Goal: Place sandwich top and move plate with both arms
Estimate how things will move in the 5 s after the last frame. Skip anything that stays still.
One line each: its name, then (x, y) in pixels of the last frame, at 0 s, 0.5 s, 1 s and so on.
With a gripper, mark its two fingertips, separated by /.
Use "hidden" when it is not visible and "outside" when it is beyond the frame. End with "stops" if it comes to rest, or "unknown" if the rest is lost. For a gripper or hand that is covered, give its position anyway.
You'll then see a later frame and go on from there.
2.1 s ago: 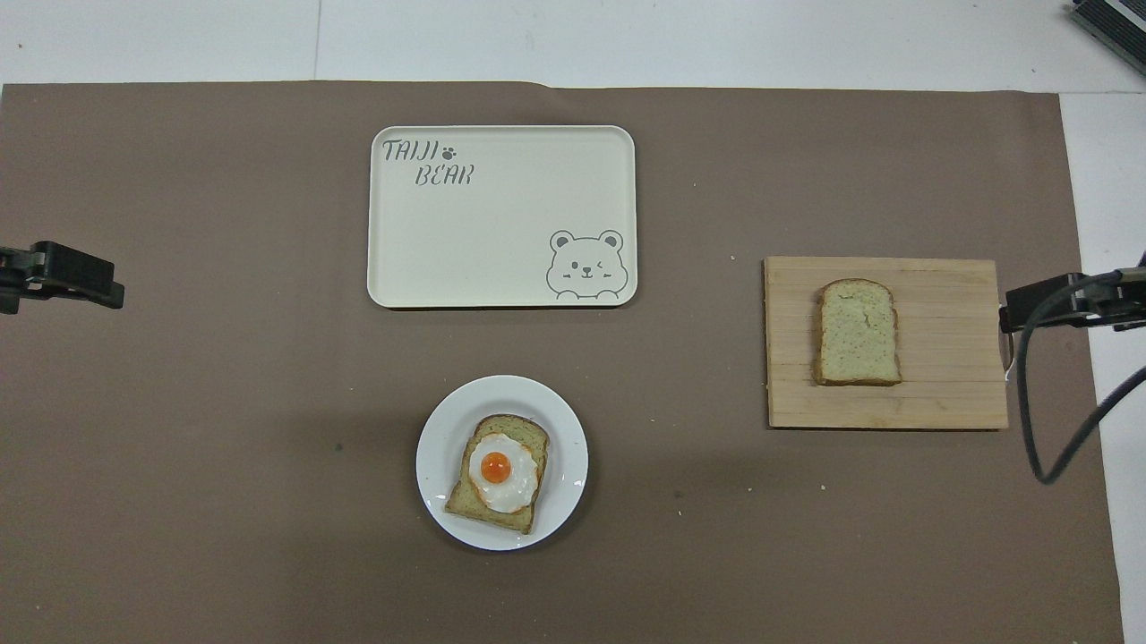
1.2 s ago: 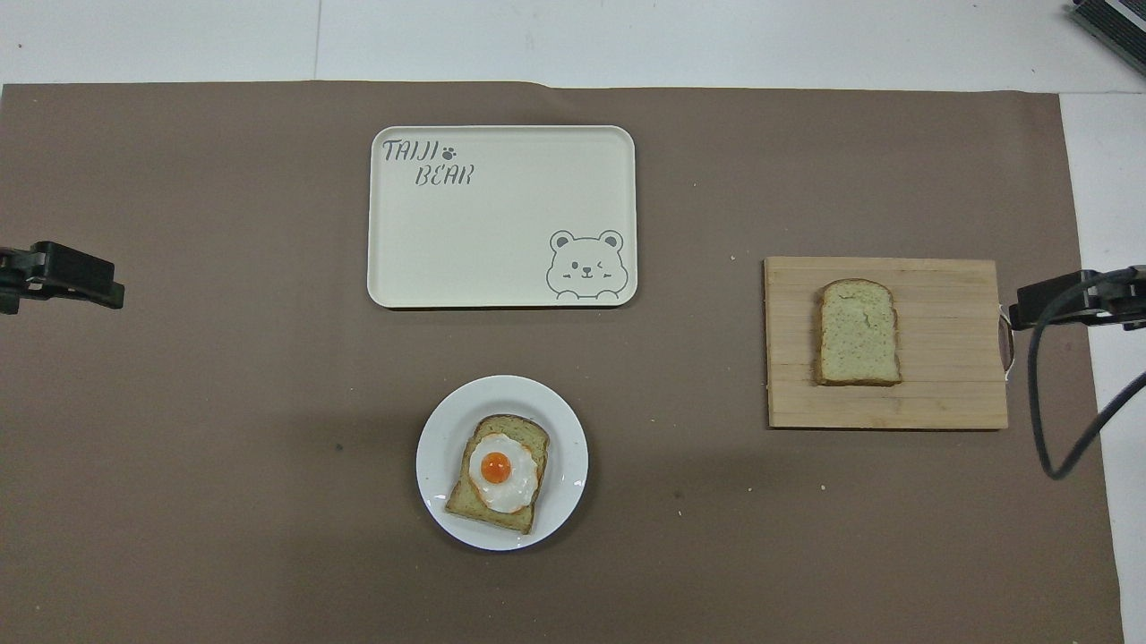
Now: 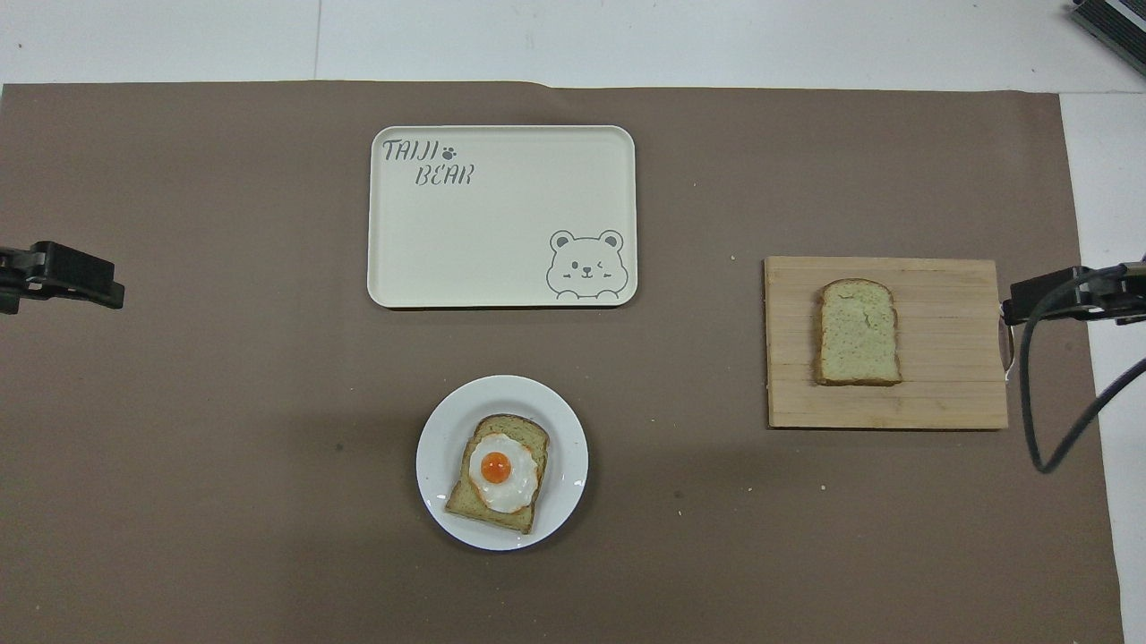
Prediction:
robot's right gripper: (1118, 312)/(1014, 312) (1111, 315)/(1008, 315) (1065, 313)/(971, 312) (996, 291)/(920, 284) (943, 282)/(880, 271) (919, 304)/(862, 296) (908, 319)/(852, 312) (889, 324)/(855, 320) (880, 322)/(873, 321) (879, 316)/(872, 316) (891, 302)/(885, 302)

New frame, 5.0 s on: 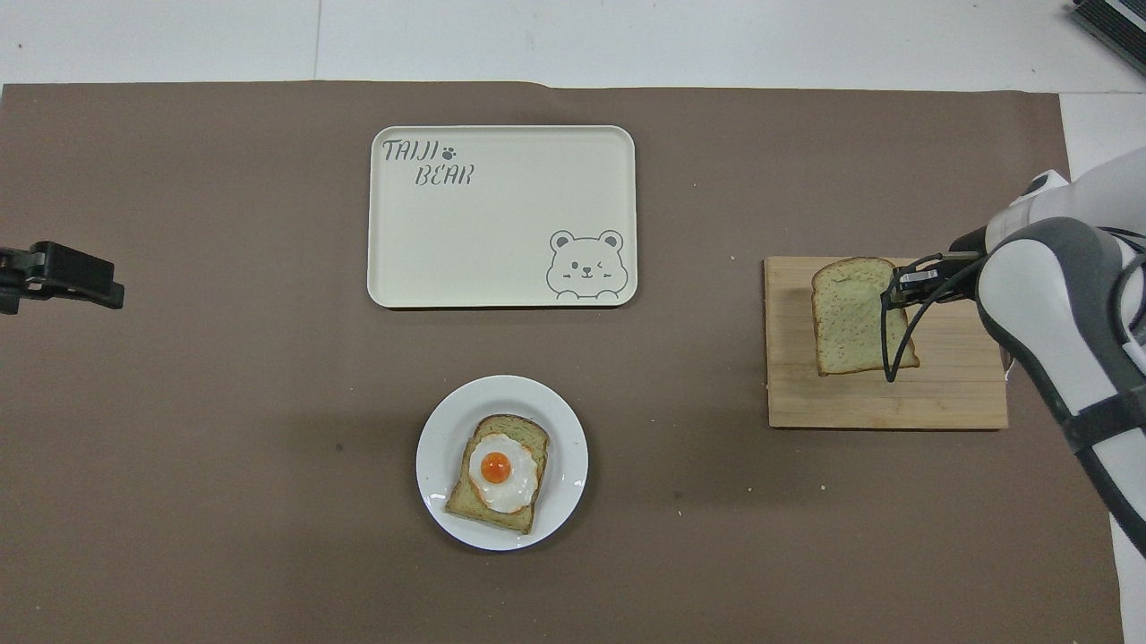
plain bread slice: (863, 317) (804, 335) (685, 358) (555, 390) (511, 432) (489, 471) (504, 475) (511, 469) (519, 463) stops
robot's left gripper: (111, 297)/(13, 303) (111, 297)/(13, 304) (111, 297)/(13, 304) (111, 297)/(13, 304) (118, 309)/(19, 314) (130, 331)/(31, 335) (190, 352)/(115, 354) (247, 357)/(192, 356) (291, 371)/(248, 368) (390, 411)/(349, 405) (439, 439)/(413, 434)
robot's right gripper: (891, 302)/(885, 301) (835, 317)/(828, 317) (717, 341)/(711, 341) (584, 376)/(577, 375) (543, 414)/(536, 414) (519, 456)/(512, 456) (535, 461)/(528, 461) (556, 449)/(532, 449) (683, 354)/(618, 355) (804, 300)/(730, 300) (906, 284)/(820, 276)

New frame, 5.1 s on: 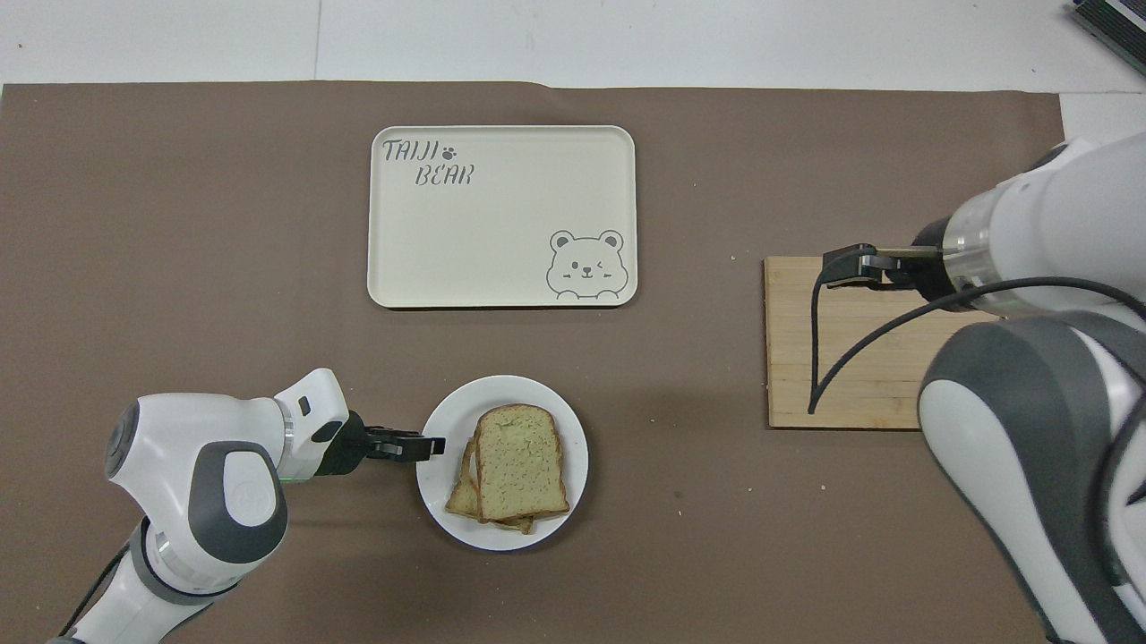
plain bread slice: (519, 463) (519, 464) (521, 471) (516, 460) (504, 405) (494, 328) (477, 235) (498, 207) (513, 207) stops
white round plate: (501, 462) (502, 462) (505, 466) (502, 453) (490, 401) (480, 325) (460, 236) (482, 209) (495, 207) stops
bread slice with fried egg: (498, 474) (498, 474) (500, 479) (498, 466) (486, 414) (476, 339) (459, 249) (481, 218) (499, 218) stops
robot's left gripper: (442, 442)/(416, 437) (453, 454)/(432, 450) (456, 459)/(452, 458) (455, 450)/(451, 450) (435, 407)/(432, 407) (424, 329)/(421, 330) (400, 242)/(397, 244) (432, 228)/(429, 230) (449, 223)/(444, 226) (440, 191)/(404, 212) (362, 218)/(305, 237)
robot's right gripper: (923, 285)/(835, 278) (1018, 291)/(921, 280) (1120, 305)/(1016, 284) (1106, 339)/(1002, 322) stops

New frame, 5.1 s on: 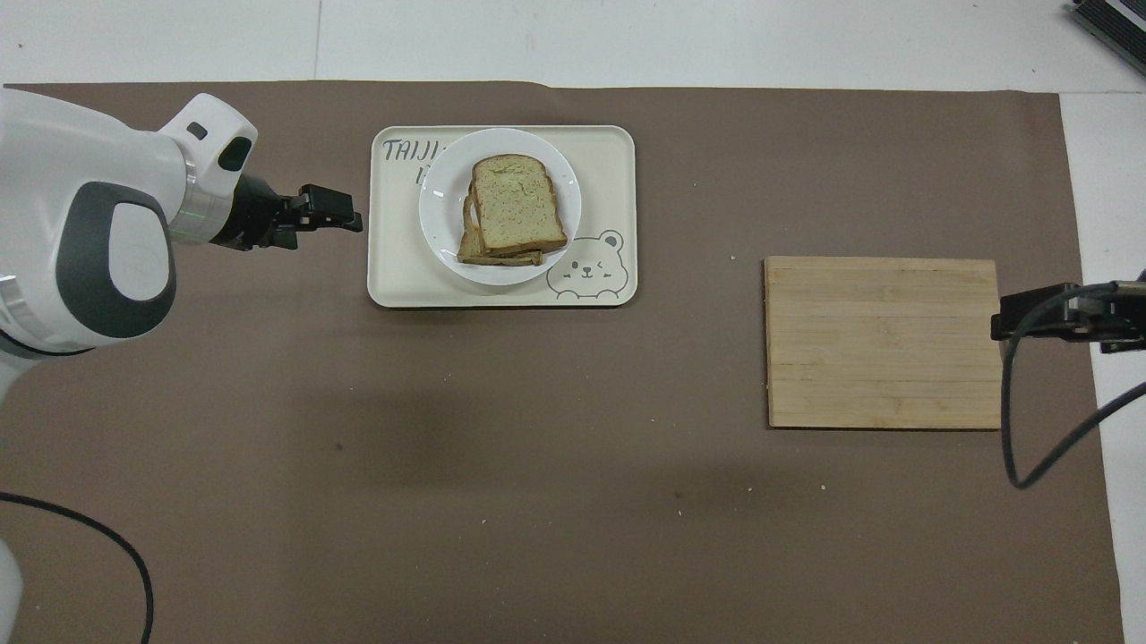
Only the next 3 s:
robot's left gripper: (352, 223)/(292, 241) (233, 247)/(150, 250) (58, 283)/outside (58, 303)/outside (43, 316)/outside stops

